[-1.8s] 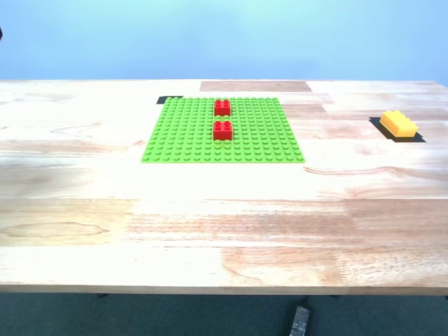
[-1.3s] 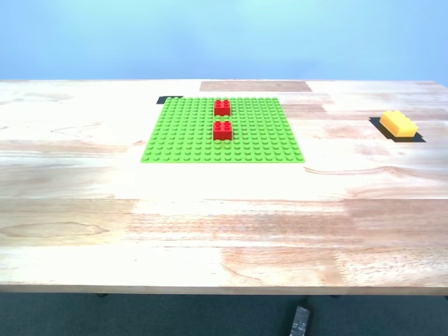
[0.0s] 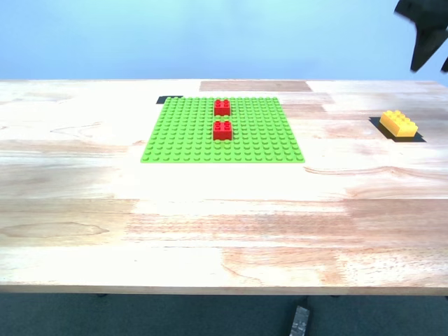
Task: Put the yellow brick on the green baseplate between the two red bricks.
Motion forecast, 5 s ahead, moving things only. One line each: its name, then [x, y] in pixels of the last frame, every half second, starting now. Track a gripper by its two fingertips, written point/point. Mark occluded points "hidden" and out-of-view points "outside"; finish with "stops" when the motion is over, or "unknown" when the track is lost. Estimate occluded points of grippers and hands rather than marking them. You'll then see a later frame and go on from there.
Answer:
yellow brick: [398, 124] [398, 124] [396, 119] [392, 113] [367, 52] [284, 46] [252, 75] [221, 104] [223, 108] [223, 109] [223, 112]
right gripper: [414, 71]/[444, 71] [395, 114]/[423, 115] [388, 122]/[413, 119] [384, 120]/[405, 114] [360, 62]/[382, 53] [284, 59]/[295, 48] [255, 87]/[261, 76] [225, 115]/[227, 104] [227, 119]/[228, 108] [227, 120]/[228, 109] [226, 123]/[228, 112]

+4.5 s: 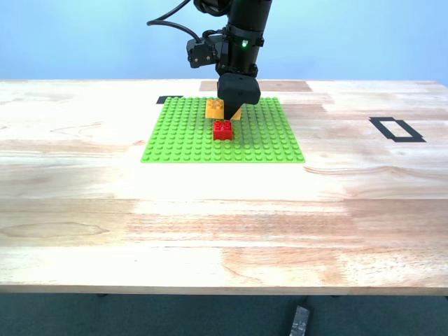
yellow brick: [223, 109] [223, 112] [222, 116] stops
right gripper: [227, 120]/[228, 109] [226, 123]/[228, 112] [226, 125]/[227, 115] [225, 127]/[227, 114] [226, 118]/[227, 106] [224, 116]/[226, 106] [222, 115]/[223, 108] [220, 114]/[221, 111] [220, 114]/[221, 111] [222, 115]/[223, 112] [230, 74]/[231, 70]

